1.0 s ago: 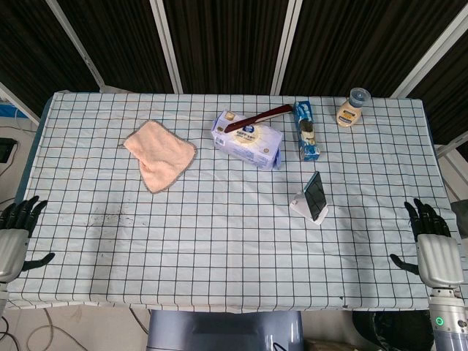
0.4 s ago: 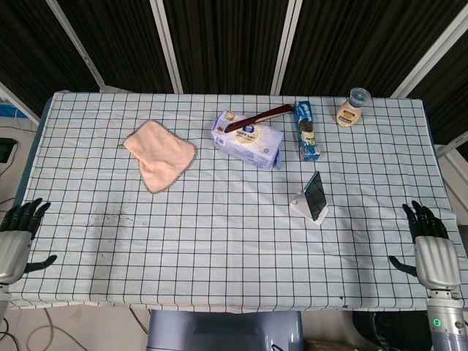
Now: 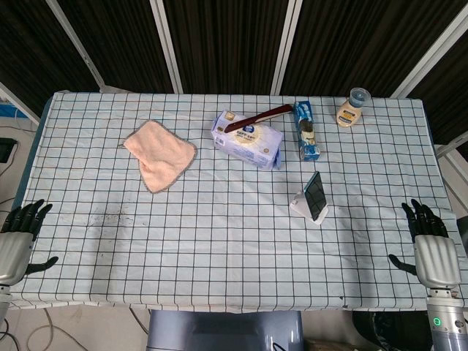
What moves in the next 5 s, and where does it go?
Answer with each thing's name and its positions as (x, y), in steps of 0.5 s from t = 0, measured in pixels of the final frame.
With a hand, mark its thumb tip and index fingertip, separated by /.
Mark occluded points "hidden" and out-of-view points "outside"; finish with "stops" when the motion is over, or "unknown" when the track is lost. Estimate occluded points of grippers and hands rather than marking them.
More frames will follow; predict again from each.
black smartphone: (315, 196) (315, 196) (324, 200) (357, 227) (353, 254) stops
blue cookie box: (306, 131) (306, 131) (306, 131) (306, 131) (306, 131) (310, 134) (317, 141) (218, 199) (200, 204) stops
dark red folding fan: (259, 118) (259, 118) (259, 118) (259, 118) (259, 118) (259, 118) (259, 118) (259, 118) (251, 119) (201, 143) (163, 152)
human hand: outside (335, 173)/(318, 164) (321, 185)/(314, 182) (336, 217)/(328, 217) (335, 208)/(330, 205) (338, 145)/(329, 138) (330, 134)/(309, 128) (268, 165)/(235, 135) (275, 112)/(269, 105) (209, 109)/(199, 94) (277, 139)/(245, 125)

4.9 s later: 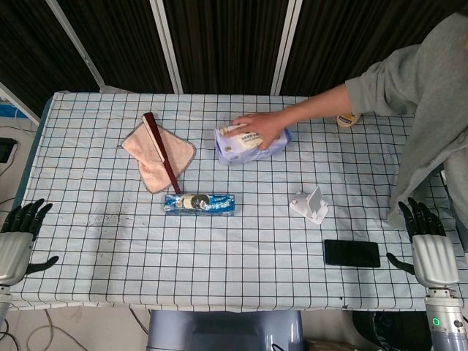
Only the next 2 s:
lavender tissue pack: (252, 142) (246, 131) stops
mayonnaise bottle: (352, 109) (352, 109) (309, 111) (308, 130) (308, 129)
human hand: (260, 148)/(224, 135) (345, 102)/(325, 84) (334, 116)/(321, 105) (394, 149)/(380, 133) outside

